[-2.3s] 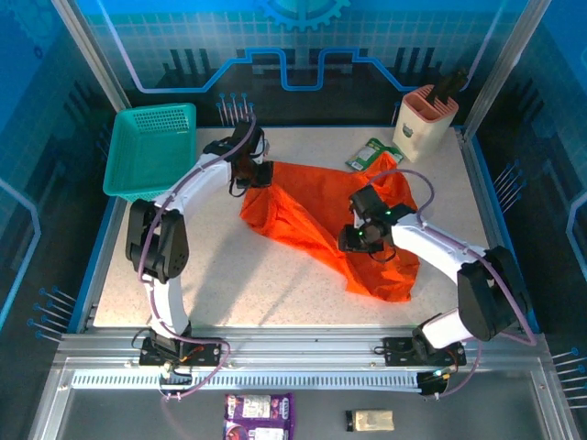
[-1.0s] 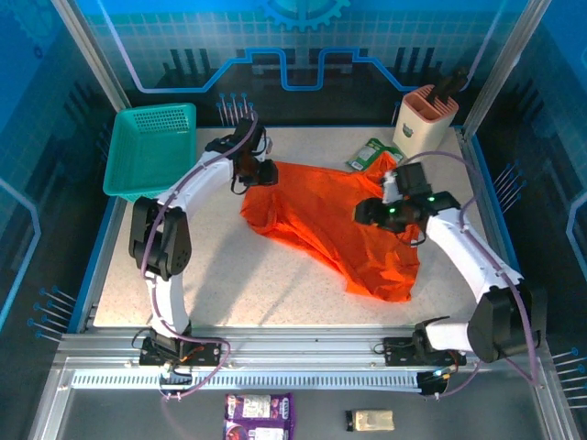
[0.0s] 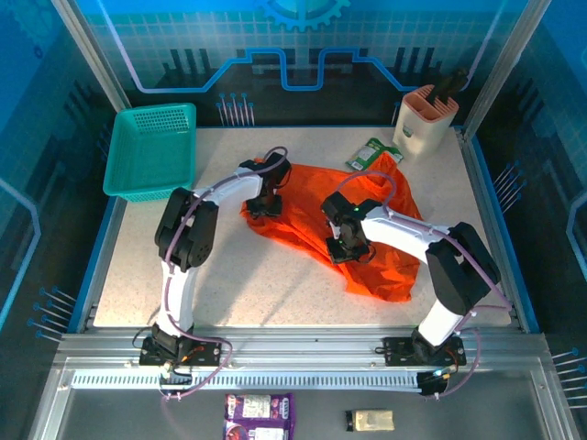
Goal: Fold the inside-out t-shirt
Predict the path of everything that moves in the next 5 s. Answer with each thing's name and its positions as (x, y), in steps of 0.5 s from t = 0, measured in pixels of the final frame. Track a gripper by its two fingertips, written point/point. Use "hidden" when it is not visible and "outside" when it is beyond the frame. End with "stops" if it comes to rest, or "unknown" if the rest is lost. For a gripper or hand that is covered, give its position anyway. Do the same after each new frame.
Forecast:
orange t-shirt: (341, 220) (341, 220) (341, 220) (341, 220) (341, 220) (342, 220) (343, 220) (343, 220) (343, 220) (337, 220) (327, 221)
robot's left gripper: (261, 215)/(269, 216) (229, 214)/(236, 213) (259, 206)/(269, 204) (262, 212)/(273, 210) (261, 212)/(272, 210) (272, 212)/(277, 211) (269, 222)/(279, 219) (264, 214)/(277, 212) (270, 216)/(278, 214) (240, 206)/(240, 206) (211, 233)/(211, 233)
robot's right gripper: (337, 260)/(343, 259) (340, 256)/(341, 256) (339, 256)/(340, 256) (340, 255)/(341, 255) (340, 255)/(341, 254) (340, 252)/(340, 251) (342, 250)/(343, 249) (343, 249)/(343, 249) (343, 249)/(343, 249) (334, 219)/(342, 217) (371, 263)/(387, 262)

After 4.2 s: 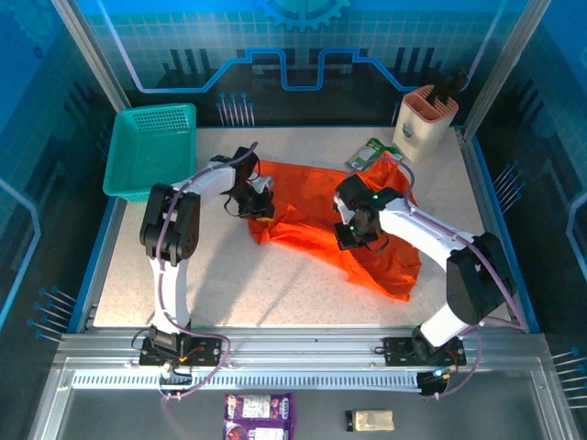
orange t-shirt: (343, 220) (333, 221) (323, 222) (316, 219) (311, 216) (306, 212) (304, 215) stops
robot's left gripper: (272, 219)/(272, 219) (224, 219)/(224, 219) (211, 234)/(211, 234) (200, 229)/(200, 229) (200, 230)/(200, 229) (196, 223)/(196, 223) (198, 212)/(198, 212) (200, 217)/(200, 217) stops
robot's right gripper: (343, 245)/(344, 245) (353, 227)/(364, 225) (371, 261)/(388, 261) (371, 208)/(373, 209) (373, 260)/(388, 262) (372, 256)/(373, 256) (372, 213)/(379, 215) (364, 244)/(373, 246) (353, 246)/(364, 249) (351, 246)/(358, 249) (354, 244)/(355, 244)

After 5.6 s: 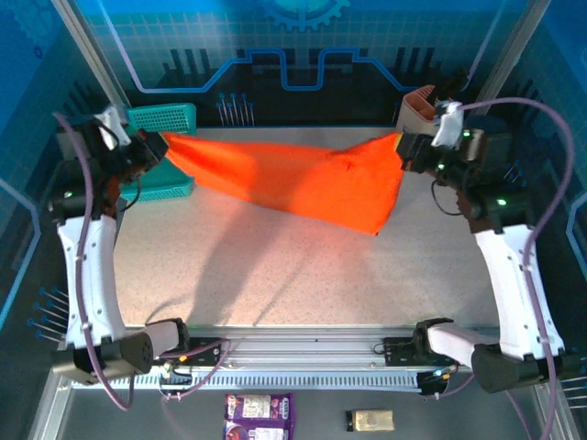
orange t-shirt: (301, 179) (300, 183) (294, 205) (305, 249) (304, 247) (304, 247) (303, 247) (302, 247) (302, 243) (304, 223) (304, 223)
robot's left gripper: (164, 141)/(165, 141) (104, 122)/(105, 122) (143, 91)/(144, 91) (200, 168)/(210, 159) (237, 182)/(251, 176) (248, 221)/(261, 215) (246, 224)/(259, 218) (239, 228)/(252, 222) (240, 229)/(253, 223) (239, 210)/(251, 203) (224, 200)/(237, 193)
robot's right gripper: (398, 139)/(399, 139) (507, 105)/(509, 105) (436, 66)/(436, 66) (366, 139)/(376, 142) (366, 151)/(384, 157) (339, 175)/(355, 181) (315, 157)/(328, 166) (327, 148)/(341, 156) (339, 185)/(353, 193) (335, 154)/(348, 161) (347, 153)/(362, 158)

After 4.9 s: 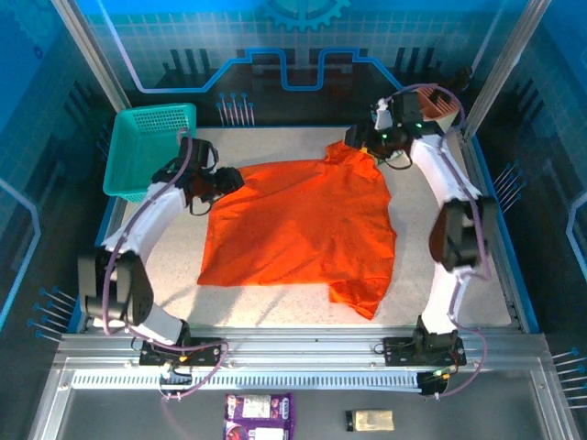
robot's left gripper: (226, 191)/(240, 184) (215, 254)/(228, 247) (212, 257)/(226, 249) (212, 258)/(225, 250) (209, 261)/(223, 252) (195, 277)/(208, 267) (198, 293)/(207, 285) (195, 298)/(207, 286) (195, 294)/(205, 283) (202, 297)/(208, 290) (201, 285)/(201, 285)
robot's right gripper: (344, 143)/(359, 150) (373, 275)/(384, 279) (374, 313)/(383, 317) (367, 313)/(375, 317) (373, 316)/(373, 316) (376, 308)/(377, 309) (377, 306)/(377, 306) (389, 307)/(390, 308) (390, 307)/(390, 308) (389, 305)/(390, 306) (397, 299)/(397, 299)

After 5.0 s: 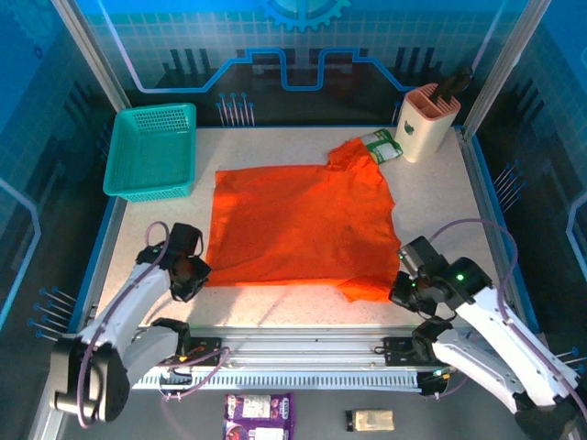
robot's left gripper: (201, 284)/(201, 284) (196, 272)/(197, 272) (208, 240)/(208, 239) (210, 236)/(210, 236) (200, 227)/(210, 223) (225, 255)/(229, 253) (219, 269)/(225, 266) (222, 256)/(230, 251) stops
robot's right gripper: (397, 299)/(398, 299) (407, 289)/(408, 290) (391, 250)/(392, 250) (382, 222)/(383, 222) (374, 207)/(386, 210) (361, 249)/(380, 256) (379, 273)/(399, 284) (342, 244)/(362, 253) (333, 233)/(350, 244) (331, 207)/(348, 218) (323, 236)/(339, 246)

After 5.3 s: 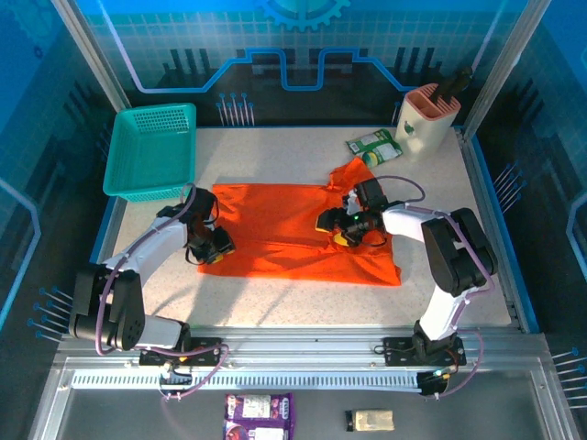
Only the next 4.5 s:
orange t-shirt: (305, 230) (304, 236) (303, 243) stops
robot's left gripper: (222, 256)/(231, 251) (228, 243)/(233, 241) (223, 254)/(227, 251) (218, 238)/(225, 233) (213, 215)/(220, 212) (211, 220)/(219, 216) (204, 203)/(212, 201) (202, 201)/(210, 199) (185, 197)/(195, 196) (221, 193)/(231, 188)
robot's right gripper: (317, 228)/(333, 239) (350, 220)/(366, 232) (369, 261)/(386, 276) (378, 237)/(394, 246) (361, 176)/(368, 175) (353, 173)/(358, 172) (352, 174)/(353, 174) (352, 174)/(353, 174) (355, 169)/(356, 169) (359, 168)/(360, 168)

